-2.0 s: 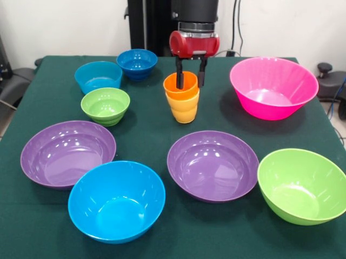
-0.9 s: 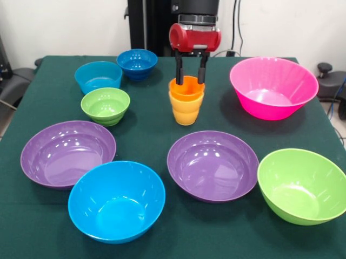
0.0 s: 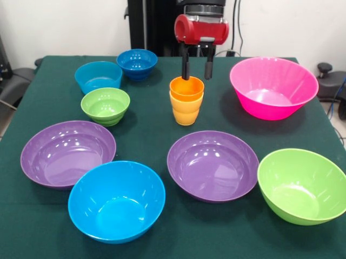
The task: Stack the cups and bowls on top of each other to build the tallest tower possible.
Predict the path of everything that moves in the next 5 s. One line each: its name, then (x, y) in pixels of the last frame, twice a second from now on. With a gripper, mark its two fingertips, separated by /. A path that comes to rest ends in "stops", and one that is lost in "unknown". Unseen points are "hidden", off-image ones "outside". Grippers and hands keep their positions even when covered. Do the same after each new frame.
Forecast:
gripper: (207, 78)/(191, 79) (211, 61)/(193, 61) (228, 33)/(208, 33) (243, 28)/(224, 28) (230, 29)/(208, 30) (235, 34)/(211, 36) (228, 52)/(203, 55) (191, 82)/(165, 86) (170, 87)/(145, 92) (170, 85)/(145, 91) (175, 85)/(149, 91)

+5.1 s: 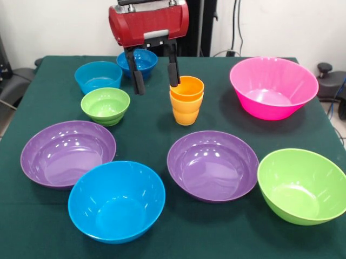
gripper: (173, 86)/(148, 92) (151, 91)/(125, 98) (126, 103)/(102, 110) (124, 111)/(102, 117) (131, 106)/(110, 112) (133, 100)/(113, 106) (128, 101)/(109, 107) (124, 104)/(105, 109) (121, 102)/(103, 107) (127, 99)/(110, 104) (134, 96)/(118, 101)

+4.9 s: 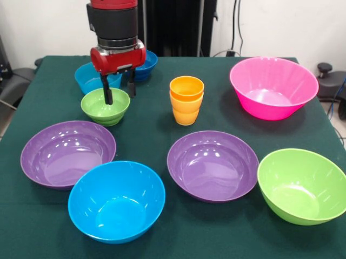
small green bowl: (105, 106) (105, 106) (105, 106) (106, 106) (117, 104) (124, 101) (123, 101) (121, 103) (117, 104) (113, 104) (105, 103)
gripper: (132, 98)/(115, 103) (133, 94)/(118, 99) (133, 96)/(117, 101) (143, 100)/(128, 105) (147, 101)/(134, 107) (147, 104)/(134, 109) (147, 104)/(133, 109) (144, 105)/(130, 110) (139, 108)/(124, 113) (138, 109)/(124, 114) (133, 108)/(117, 113)

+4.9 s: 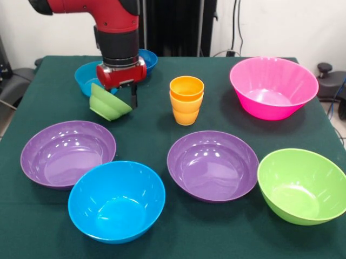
small green bowl: (109, 103) (89, 105) (89, 108) stops
gripper: (135, 108)/(120, 113) (124, 105)/(107, 109) (125, 105)/(108, 108) (128, 108)/(111, 112) (129, 113)/(111, 117) (128, 115)/(111, 119) (122, 113)/(105, 116) (119, 112)/(101, 115) (113, 110)/(95, 113) (108, 107)/(91, 110) (104, 105)/(87, 107)

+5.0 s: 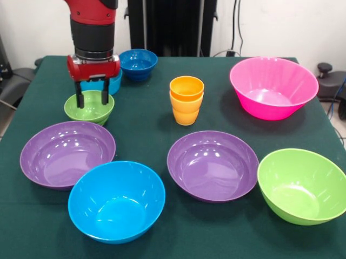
small green bowl: (89, 109) (91, 109) (92, 109) (94, 108) (96, 107) (97, 106) (102, 103) stops
gripper: (105, 105)/(87, 107) (108, 102)/(92, 105) (109, 102)/(92, 105) (111, 99)/(94, 102) (113, 95)/(97, 98) (119, 96)/(103, 99) (124, 97)/(108, 100) (121, 96)/(105, 99) (120, 95)/(103, 98) (122, 94)/(106, 97) (126, 93)/(110, 96)

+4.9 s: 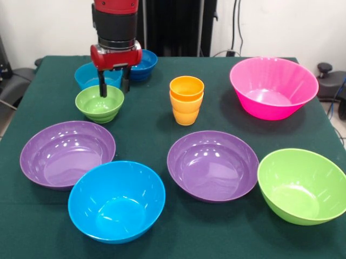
small green bowl: (100, 104) (100, 104) (101, 103) (103, 102) (102, 102) (105, 101) (109, 100) (115, 101) (116, 104) (115, 106) (106, 108)
gripper: (125, 93)/(109, 96) (129, 93)/(113, 97) (137, 97)/(122, 101) (141, 100)/(126, 104) (140, 100)/(125, 104) (138, 104)/(123, 108) (139, 108)/(124, 112) (142, 110)/(127, 115) (139, 111)/(129, 114) (138, 111)/(130, 113) (134, 111)/(128, 113)

